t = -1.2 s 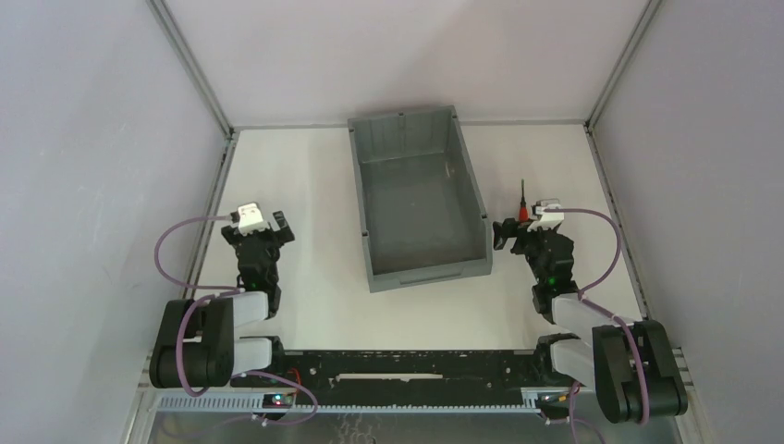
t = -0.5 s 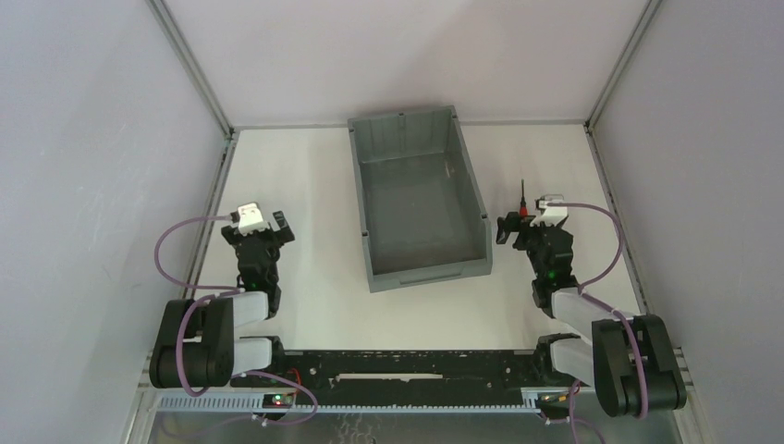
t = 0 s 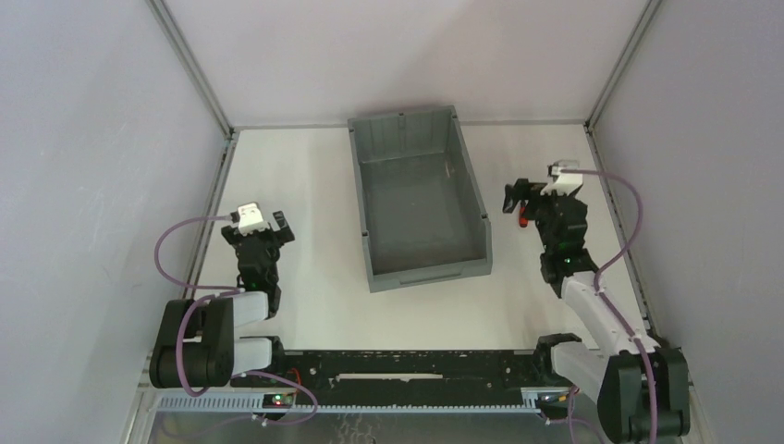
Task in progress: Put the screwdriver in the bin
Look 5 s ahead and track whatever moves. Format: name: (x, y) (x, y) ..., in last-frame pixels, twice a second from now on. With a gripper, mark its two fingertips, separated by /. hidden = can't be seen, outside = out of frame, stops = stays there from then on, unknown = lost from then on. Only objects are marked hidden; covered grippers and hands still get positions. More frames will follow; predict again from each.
red-handled screwdriver: (523, 205) (523, 205) (523, 205) (523, 205) (523, 205) (523, 205) (522, 205) (531, 182) (543, 144) (542, 107) (479, 119)
right gripper: (506, 211)/(528, 218) (534, 163)/(560, 173) (542, 147)/(570, 156) (522, 154)/(551, 160) (508, 183)/(538, 187) (507, 209)/(532, 212) (515, 210)/(526, 211) (526, 190)/(534, 192) (536, 159)/(545, 161) (534, 130)/(544, 132) (476, 140)/(486, 139)

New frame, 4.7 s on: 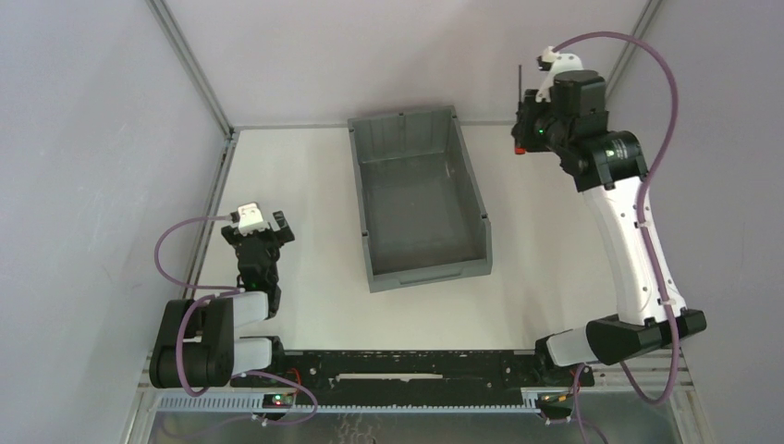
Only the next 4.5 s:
red-handled screwdriver: (519, 113) (453, 124) (430, 138) (426, 169) (423, 199) stops
right gripper: (514, 134)/(524, 135) (451, 143)/(461, 142) (429, 156)/(439, 153) (424, 181)/(434, 179) (419, 207)/(429, 205) (408, 207)/(433, 203) (403, 183)/(433, 180) (408, 150)/(439, 147) (441, 134)/(472, 133) (496, 130)/(528, 134)

